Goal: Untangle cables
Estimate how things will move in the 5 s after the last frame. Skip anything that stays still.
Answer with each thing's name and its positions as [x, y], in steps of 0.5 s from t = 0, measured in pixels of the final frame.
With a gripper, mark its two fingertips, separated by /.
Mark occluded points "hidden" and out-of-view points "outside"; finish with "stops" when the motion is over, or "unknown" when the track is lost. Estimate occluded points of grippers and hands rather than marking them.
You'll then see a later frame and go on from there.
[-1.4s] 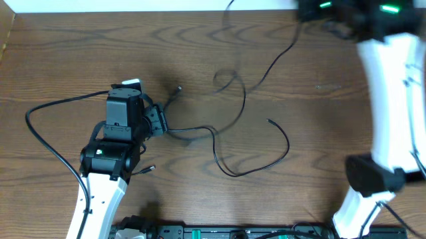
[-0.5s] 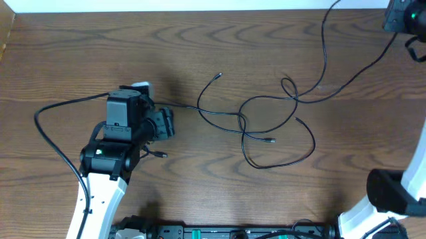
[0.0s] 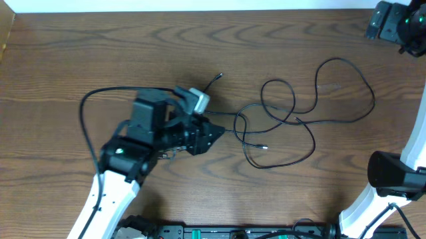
short black cable: [229, 132] [229, 132] [229, 132] [230, 133] [230, 133] [230, 133] [230, 133] [229, 133] [226, 132] [206, 125] [176, 136]
robot's left gripper: [209, 120]/[223, 129] [232, 122]/[243, 125] [243, 135]/[258, 136] [252, 141]/[266, 142] [246, 138]/[257, 139] [241, 136]/[250, 137] [239, 137]/[249, 137] [235, 141]/[245, 143] [240, 141]/[241, 141] [239, 104]/[240, 104] [179, 94]/[181, 95]
robot's right gripper: [374, 27]/[419, 39] [359, 40]/[402, 52] [359, 40]/[401, 52] [359, 40]/[401, 52] [359, 40]/[401, 52] [358, 40]/[401, 52] stops

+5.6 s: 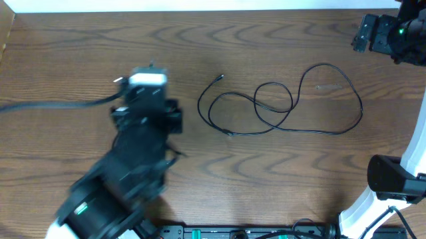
short black cable: [143, 129] [155, 123] [145, 127] [140, 128] [156, 126] stops
robot's left gripper: [153, 72]/[154, 72] [155, 68]/[161, 68] [125, 81]/[129, 80] [117, 89]/[146, 86] [117, 89]/[151, 86] stops
robot's right gripper: [355, 40]/[399, 50] [348, 41]/[390, 49] [285, 75]/[321, 61] [279, 127]/[292, 101] [272, 140]/[281, 115] [271, 130]/[277, 102] [271, 130]/[277, 103] [271, 140]/[276, 113] [271, 128]/[271, 128] [272, 127]/[272, 127] [279, 76]/[279, 76]

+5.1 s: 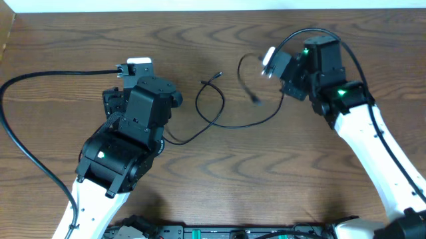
long black cable: [280, 99] [286, 93] [301, 105] [303, 108] stops
robot's left gripper: [118, 89]/[153, 87] [118, 90]/[153, 87] [118, 90]/[153, 87] [121, 91]/[156, 89] [122, 91]/[156, 89] [122, 91]/[156, 89] [126, 91]/[160, 90] [127, 91]/[162, 90] stops
robot's right gripper: [286, 64]/[286, 64] [388, 18]/[388, 18] outside outside outside [414, 55]/outside [302, 82]/[329, 72] [277, 125]/[290, 100] [268, 125]/[281, 100] [267, 126]/[279, 104] [263, 127]/[270, 113]

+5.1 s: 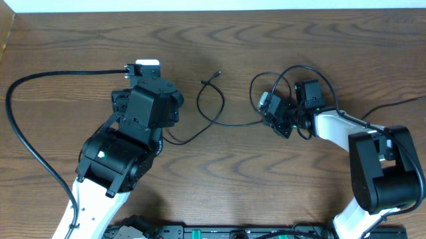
long black cable: [303, 109] [305, 107] [330, 112] [356, 117] [376, 121] [377, 121] [376, 120] [376, 120] [374, 118] [373, 115] [373, 111]
robot's left gripper: [130, 91]/[164, 90] [130, 91]/[165, 90] [130, 91]/[165, 90] [130, 91]/[165, 90] [130, 91]/[165, 90] [137, 90]/[170, 91] [141, 91]/[174, 92] stops
robot's right gripper: [264, 121]/[265, 118] [264, 117]/[264, 117] [318, 67]/[318, 67] outside outside outside [393, 101]/[415, 125] [398, 133]/[409, 163] [382, 124]/[391, 154] [368, 110]/[387, 136] [366, 116]/[388, 140]

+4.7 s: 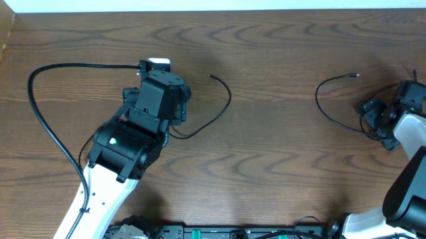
long black cable: [373, 114] [372, 108] [384, 99] [405, 88] [418, 83] [414, 96] [410, 109] stops
robot's left gripper: [141, 91]/[174, 92] [141, 91]/[174, 92] [141, 91]/[174, 92] [141, 91]/[174, 92] [141, 91]/[174, 92] [141, 91]/[174, 92] [141, 91]/[174, 92] [141, 90]/[175, 91] [132, 89]/[167, 82] [40, 122]/[71, 94] [34, 131]/[71, 101]
robot's right gripper: [366, 111]/[387, 136] [375, 123]/[385, 133] [375, 123]/[375, 123] outside outside outside outside [422, 38]/[420, 58] [275, 65]/[286, 69] [213, 129]/[228, 103] [189, 140]/[195, 110]

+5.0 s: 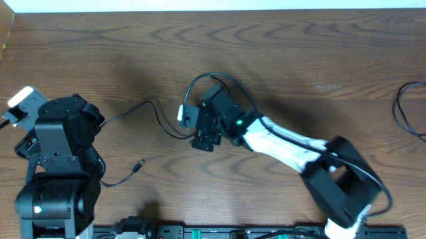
short black cable: [156, 124] [156, 124] [159, 122] [161, 119] [217, 94] [352, 35] [394, 43] [401, 49] [399, 51] [397, 53] [391, 40]
robot's left gripper: [34, 131]/[71, 101] [31, 140]/[67, 111] [41, 142]/[77, 114] [43, 144]/[79, 117] [43, 144]/[80, 117] [43, 144]/[80, 117] [49, 142]/[85, 116] [49, 143]/[85, 117] [56, 139]/[91, 115] [64, 136]/[99, 114] [69, 135]/[104, 113]
robot's right gripper: [189, 140]/[195, 110] [162, 149]/[169, 118] [152, 150]/[162, 122] [158, 135]/[158, 135] [210, 52]/[210, 52] [417, 30]/[417, 30] [414, 32]/[414, 32] outside outside outside outside

